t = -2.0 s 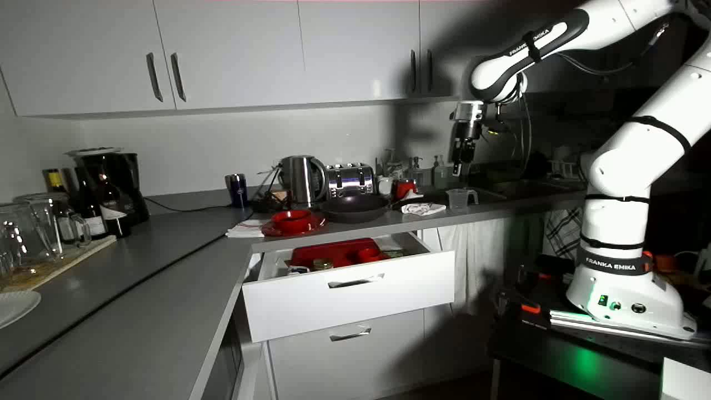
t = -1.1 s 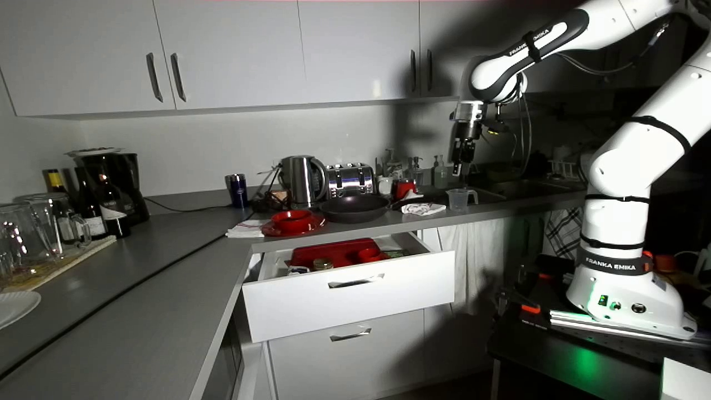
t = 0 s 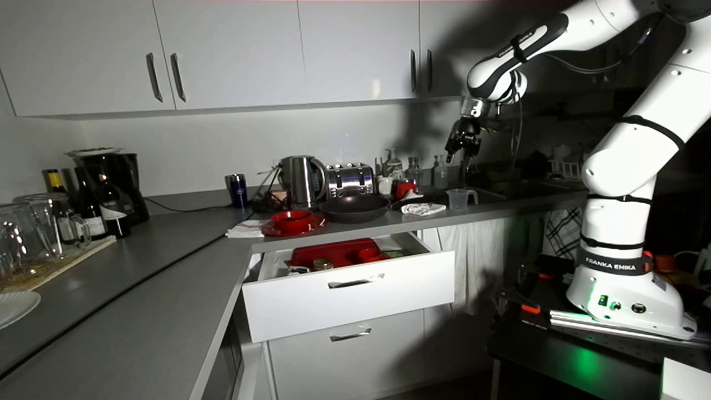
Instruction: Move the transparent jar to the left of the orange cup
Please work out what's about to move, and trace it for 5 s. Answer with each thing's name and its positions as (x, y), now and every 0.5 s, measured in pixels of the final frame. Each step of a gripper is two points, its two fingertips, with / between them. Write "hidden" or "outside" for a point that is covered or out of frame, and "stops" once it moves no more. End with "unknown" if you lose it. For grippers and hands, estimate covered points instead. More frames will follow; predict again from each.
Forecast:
gripper: (465, 167)/(449, 165) (465, 164)/(446, 160) (462, 166)/(441, 161) (460, 158)/(441, 156) (465, 159)/(449, 162) (467, 167)/(456, 172) (463, 172)/(455, 178) (460, 177)/(454, 182) (462, 182)/(457, 187) (462, 187)/(457, 192) (460, 192)/(456, 197)

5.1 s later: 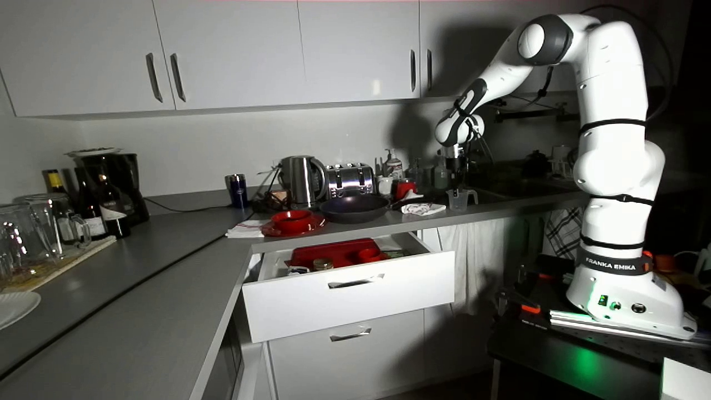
transparent plastic measuring jar: (459, 199) (459, 199) (459, 199) (455, 193) (451, 187) (444, 179) (436, 174) (421, 164) (415, 163) (410, 162) (407, 167)
gripper: (460, 192)/(456, 198) (458, 196)/(455, 201) (456, 199)/(455, 201) (455, 199)/(454, 199) (451, 191)/(451, 191) (443, 177)/(443, 178) (434, 174)/(434, 174) (420, 162)/(420, 162) (414, 158)/(413, 158) (405, 157)/(404, 157) (402, 165)/(402, 165)

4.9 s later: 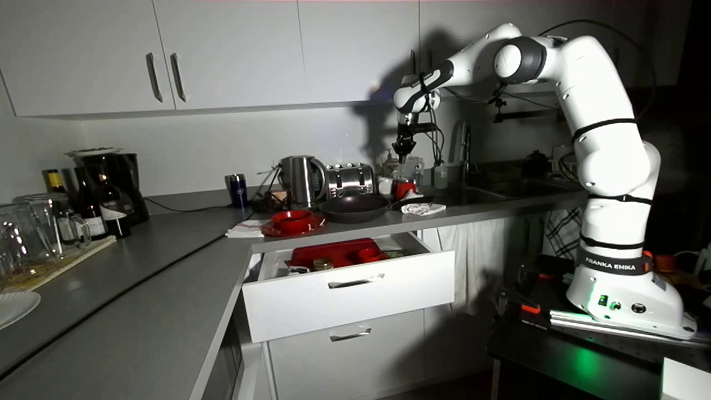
transparent plastic measuring jar: (407, 167) (407, 172) (402, 175) (397, 177) (398, 187) (398, 188) (390, 184) stops
gripper: (402, 164)/(401, 164) (403, 169)/(402, 169) (395, 169)/(394, 170) (389, 173)/(388, 174) (393, 184)/(392, 184) (392, 184)/(391, 185) (384, 181)/(382, 181) (381, 183)/(380, 183) (379, 183)/(378, 183) (382, 182)/(381, 182) (386, 187)/(385, 187)

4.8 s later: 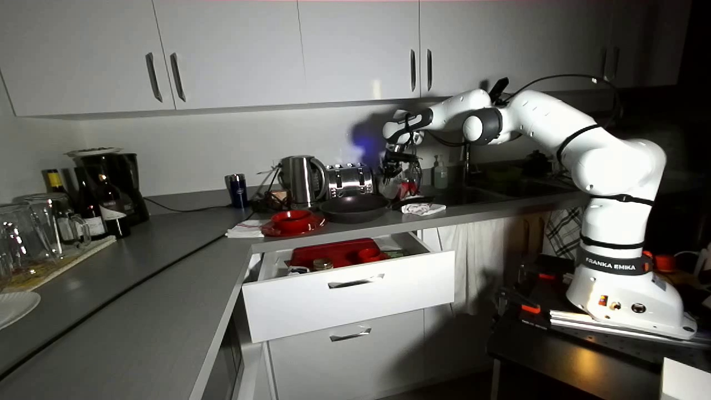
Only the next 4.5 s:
gripper: (386, 185)/(385, 185) (386, 188)/(385, 188) (387, 189)/(382, 188) (392, 187)/(378, 186) (390, 177)/(374, 175) (392, 159)/(375, 157) (406, 154)/(390, 154) (420, 159)/(406, 162) (434, 170)/(424, 173) (453, 182)/(447, 187)

